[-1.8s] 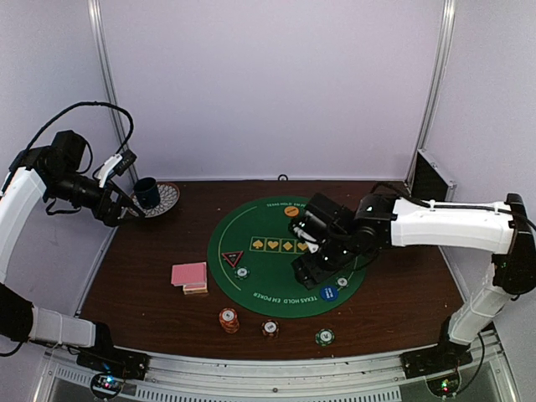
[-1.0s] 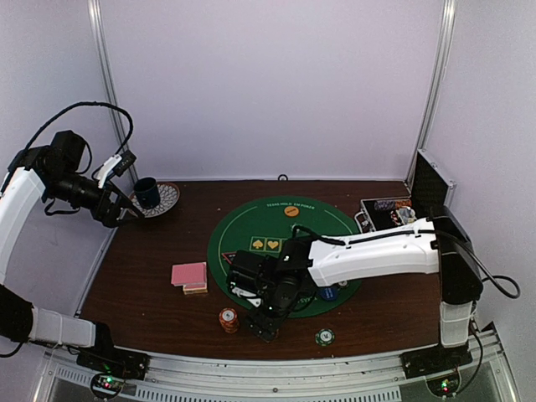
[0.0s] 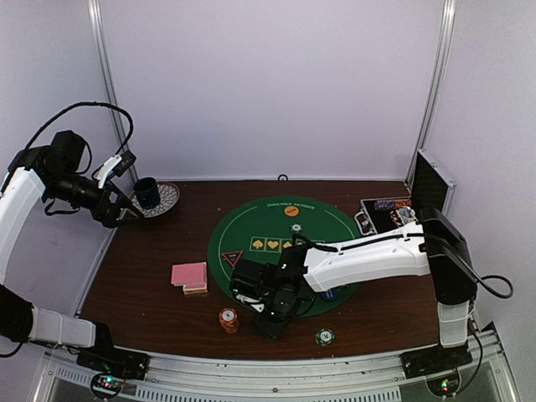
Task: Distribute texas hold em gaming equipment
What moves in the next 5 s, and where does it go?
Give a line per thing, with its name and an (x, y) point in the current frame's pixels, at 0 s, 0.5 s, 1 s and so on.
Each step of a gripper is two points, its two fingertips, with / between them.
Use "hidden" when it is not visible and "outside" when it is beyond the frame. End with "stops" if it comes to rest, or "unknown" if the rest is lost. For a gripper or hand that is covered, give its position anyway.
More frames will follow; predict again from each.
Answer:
robot's right gripper: (264, 334)/(277, 318) (264, 333)/(276, 319) (268, 332)/(277, 320) (266, 308)/(276, 297) (304, 214)/(315, 210) (312, 220)/(322, 217) (306, 225)/(322, 221) (301, 213)/(321, 207) (260, 307)/(282, 284) (255, 332)/(274, 310) (262, 334)/(278, 317)

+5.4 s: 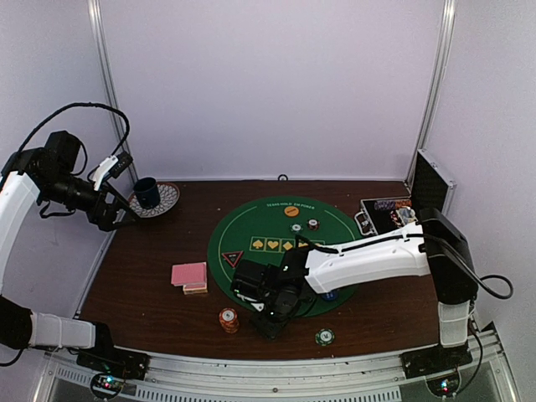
robot's right gripper: (262, 333)/(276, 318) (263, 333)/(275, 319) (264, 331)/(273, 321) (264, 324)/(273, 315) (245, 278)/(256, 270) (244, 276)/(254, 270) (246, 278)/(256, 272) (247, 282)/(256, 276) (250, 287)/(265, 276) (261, 330)/(282, 308) (259, 334)/(277, 316)

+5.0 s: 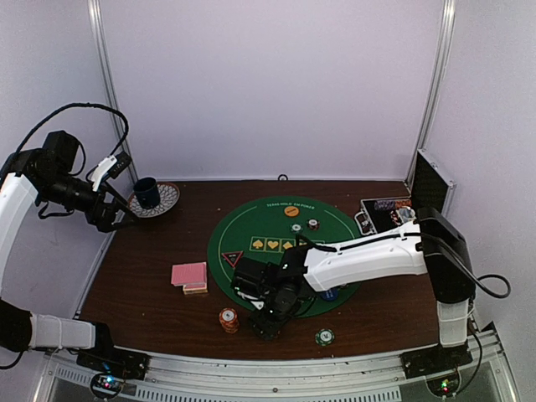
robot's right gripper: (259, 335)/(277, 316) (262, 335)/(276, 321) (265, 334)/(275, 324) (269, 332)/(279, 321) (279, 317)/(290, 307) (298, 300)/(309, 292) (304, 302)/(314, 294) (300, 299)/(318, 286) (230, 307)/(254, 282) (218, 329)/(237, 301) (222, 328)/(237, 305)

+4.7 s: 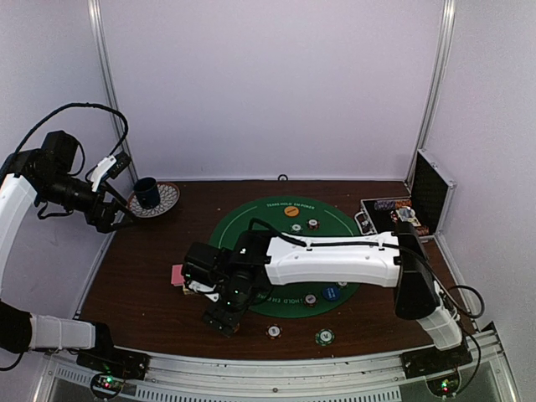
robot's right gripper: (218, 327)/(236, 301) (222, 326)/(237, 305) (224, 323)/(236, 306) (225, 321)/(233, 309) (223, 319)/(232, 307) (228, 280)/(239, 269) (272, 217)/(284, 211) (278, 228)/(289, 223) (276, 230)/(286, 225) (276, 227)/(286, 223) (276, 225)/(291, 219)

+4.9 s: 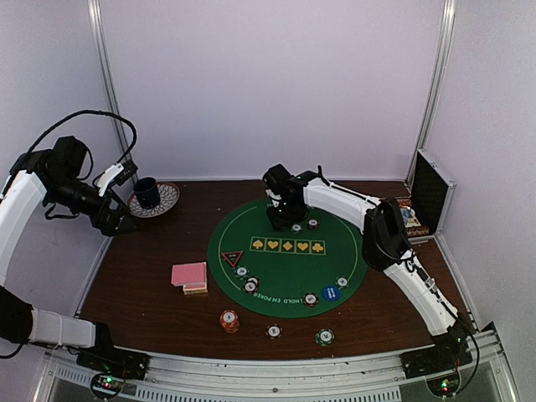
robot's right gripper: (277, 225)/(290, 220) (272, 223)/(290, 216) (237, 217)/(261, 201) (216, 306)/(237, 279) (221, 323)/(238, 299) (223, 327)/(236, 306) (224, 326)/(235, 308) (225, 324)/(233, 311) (220, 314)/(228, 301) (243, 270)/(252, 260) (257, 262)/(266, 254)

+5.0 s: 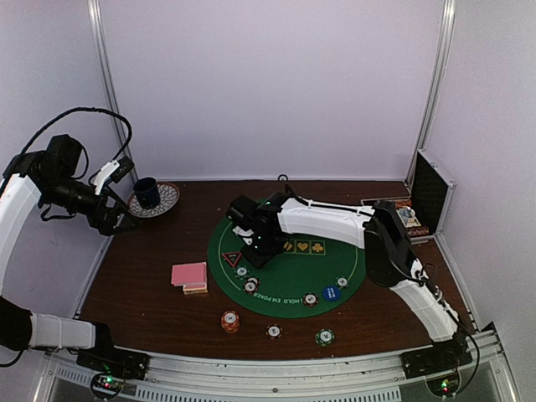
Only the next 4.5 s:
robot's right gripper: (256, 264)/(266, 256) (252, 263)/(264, 253) (250, 260)/(265, 248) (222, 306)/(244, 274) (222, 330)/(239, 301) (224, 328)/(239, 301) (225, 328)/(237, 307) (226, 326)/(236, 309) stops

